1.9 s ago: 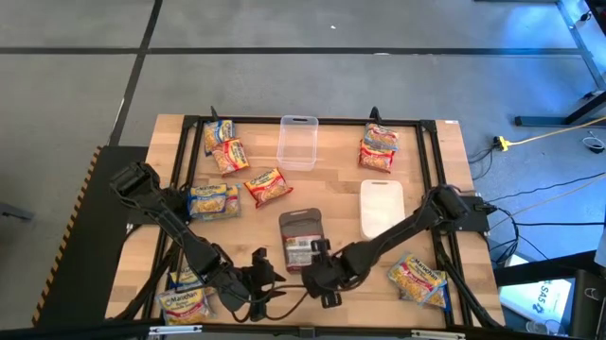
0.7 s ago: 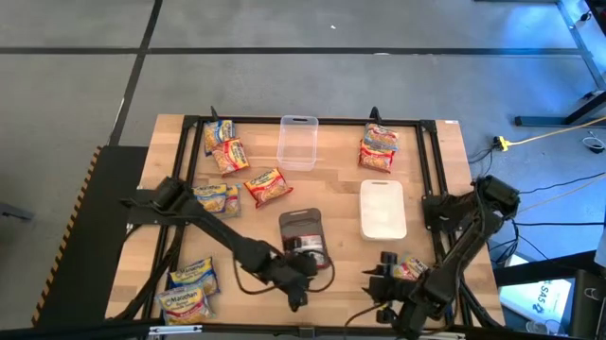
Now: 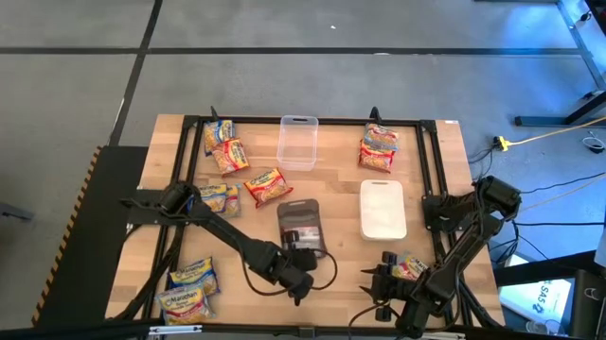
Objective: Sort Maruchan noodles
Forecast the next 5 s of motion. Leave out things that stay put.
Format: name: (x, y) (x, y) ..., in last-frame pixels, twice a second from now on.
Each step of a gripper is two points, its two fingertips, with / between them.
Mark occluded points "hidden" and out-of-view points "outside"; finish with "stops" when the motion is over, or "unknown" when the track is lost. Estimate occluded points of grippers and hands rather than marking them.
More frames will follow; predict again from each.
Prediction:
gray translucent plastic bin: (301, 230) (308, 236) (308, 236) (307, 233) (311, 228) (317, 218) (317, 240) (288, 279) (287, 264) (290, 254) (291, 253)
red and white noodle packet: (302, 242) (309, 246) (310, 244) (307, 233) (303, 224) (293, 221) (293, 232) (293, 233) (300, 221) (303, 212) (304, 211)
robot's left gripper: (306, 260)/(307, 262) (311, 264)/(311, 264) (308, 265)/(308, 265) (303, 261)/(303, 261) (288, 246)/(288, 246) (290, 245)/(290, 245) (309, 266)/(309, 266) (279, 300)/(279, 300) (285, 296)/(285, 296) (290, 285)/(290, 287) (284, 274)/(283, 282)
robot's right gripper: (360, 286)/(362, 274) (358, 286)/(360, 274) (356, 280)/(359, 268) (346, 265)/(351, 254) (350, 250)/(356, 239) (353, 248)/(359, 237) (358, 257)/(362, 246) (369, 268)/(372, 256) (366, 269)/(369, 257) (365, 270)/(368, 258) (353, 259)/(356, 247)

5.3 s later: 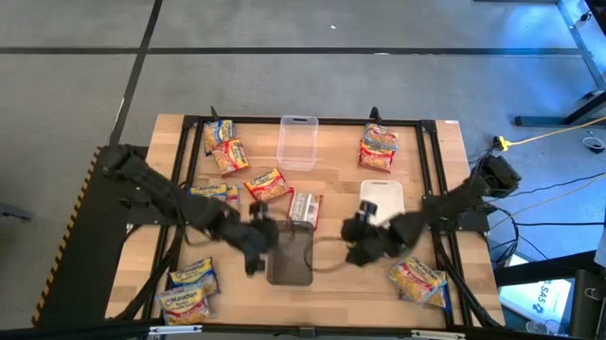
red Maruchan noodle packet: (268, 187) (268, 187) (269, 186) (274, 189) (280, 193) (283, 194) (284, 195) (288, 193) (291, 192) (293, 196) (292, 206)
robot's left gripper: (279, 236)/(278, 244) (267, 190)/(269, 196) (268, 186)/(270, 191) (281, 195)/(282, 200) (284, 193)/(285, 199) (259, 199)/(261, 203) (273, 198)/(275, 203) (275, 192)/(277, 198) (268, 183)/(270, 189) (276, 172)/(276, 185) (287, 193)/(286, 206)
robot's right gripper: (341, 232)/(345, 221) (323, 195)/(326, 184) (304, 188)/(310, 178) (294, 194)/(303, 184) (290, 199)/(299, 191) (288, 198)/(297, 190) (283, 201)/(290, 193) (282, 203)/(286, 195) (288, 196)/(289, 192) (292, 206)/(291, 200) (290, 214)/(289, 208)

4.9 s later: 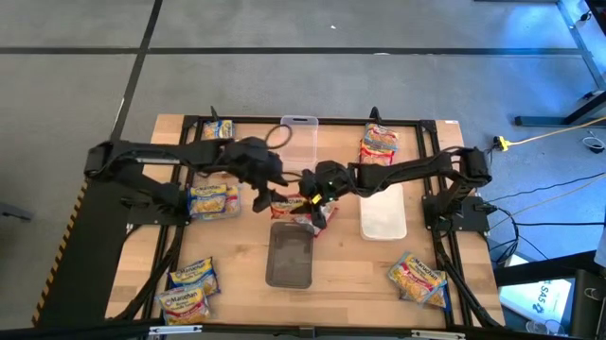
red Maruchan noodle packet: (292, 207) (293, 205) (294, 203) (292, 212) (289, 229) (294, 231) (290, 230) (288, 229) (285, 227) stops
robot's left gripper: (288, 189)/(287, 203) (284, 197)/(283, 211) (286, 198)/(286, 208) (282, 200)/(282, 205) (285, 225)/(285, 230) (291, 227)/(291, 232) (285, 227)/(285, 232) (280, 229)/(281, 234) (280, 225)/(281, 230) (280, 221)/(282, 230) (280, 213)/(282, 222)
robot's right gripper: (290, 212)/(289, 206) (290, 211)/(289, 205) (289, 212)/(288, 205) (320, 221)/(318, 208) (337, 252)/(338, 238) (341, 257)/(342, 244) (340, 256)/(342, 242) (339, 254)/(341, 240) (339, 255)/(341, 241) (339, 257)/(341, 243) (337, 250)/(339, 236)

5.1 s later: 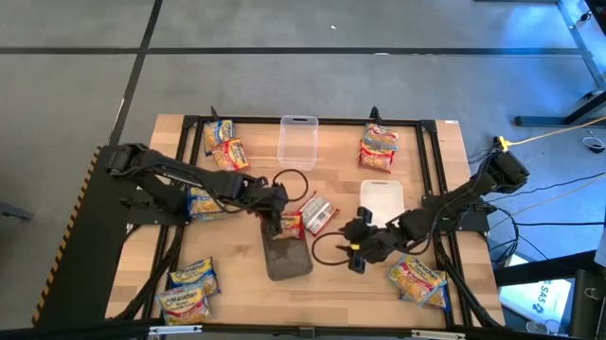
gray translucent plastic bin: (285, 247) (285, 247) (281, 252) (274, 257) stops
red and white noodle packet: (316, 213) (316, 214) (318, 223) (327, 251) (337, 280) (341, 291) (340, 291) (340, 292) (336, 293) (334, 297) (332, 301)
robot's left gripper: (278, 208)/(281, 217) (293, 212)/(296, 222) (302, 228)/(304, 239) (301, 232)/(303, 243) (314, 271)/(315, 282) (325, 306)/(325, 317) (329, 306)/(330, 317) (333, 292)/(335, 303) (323, 281)/(325, 291) (317, 285)/(318, 296) (324, 292)/(325, 303)
robot's right gripper: (336, 246)/(339, 232) (323, 226)/(326, 213) (324, 221)/(324, 220) (336, 251)/(336, 251) (346, 285)/(346, 285) (359, 303)/(359, 303) (361, 299)/(363, 287) (367, 307)/(367, 288) (363, 308)/(362, 289) (357, 308)/(357, 289) (347, 305)/(348, 286)

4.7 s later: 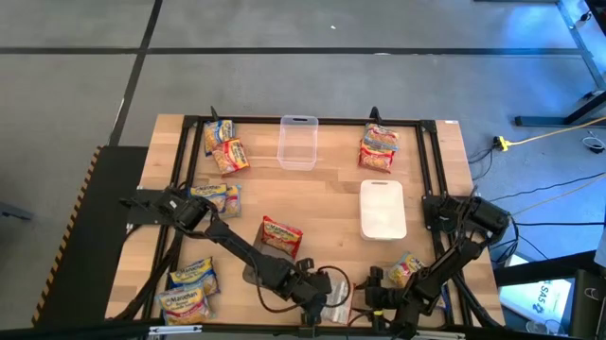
robot's left gripper: (321, 290)/(322, 301) (324, 290)/(326, 301) (323, 287)/(324, 299) (313, 300)/(314, 312) (308, 292)/(306, 303) (316, 288)/(312, 298) (330, 293)/(328, 304) (336, 293)/(335, 305) (315, 287)/(316, 298) (303, 289)/(303, 300) (308, 287)/(306, 298)
robot's right gripper: (351, 307)/(351, 288) (345, 305)/(347, 286) (355, 315)/(354, 296) (352, 303)/(354, 285) (353, 307)/(354, 290) (347, 312)/(348, 295) (343, 308)/(345, 291) (341, 305)/(344, 287) (351, 306)/(352, 288) (344, 302)/(350, 289) (338, 303)/(346, 294)

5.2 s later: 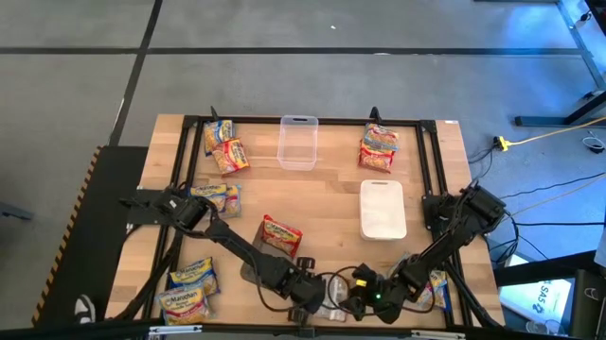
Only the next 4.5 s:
red and white noodle packet: (330, 298) (333, 298) (339, 304) (351, 314) (356, 310) (353, 296) (353, 290) (353, 290) (352, 290) (346, 301)
robot's left gripper: (313, 289)/(311, 299) (323, 297)/(321, 308) (316, 292)/(314, 303) (326, 312)/(321, 323) (334, 298)/(330, 305) (332, 290)/(328, 296) (336, 287)/(331, 290) (341, 285)/(337, 288) (336, 294)/(336, 294) (331, 308)/(331, 308)
robot's right gripper: (338, 303)/(345, 293) (329, 304)/(334, 293) (334, 310)/(335, 305) (347, 324)/(344, 319) (350, 322)/(346, 319) (348, 303)/(345, 301) (345, 295)/(341, 294) (345, 295)/(341, 293) (342, 288)/(337, 286) (331, 249)/(326, 249)

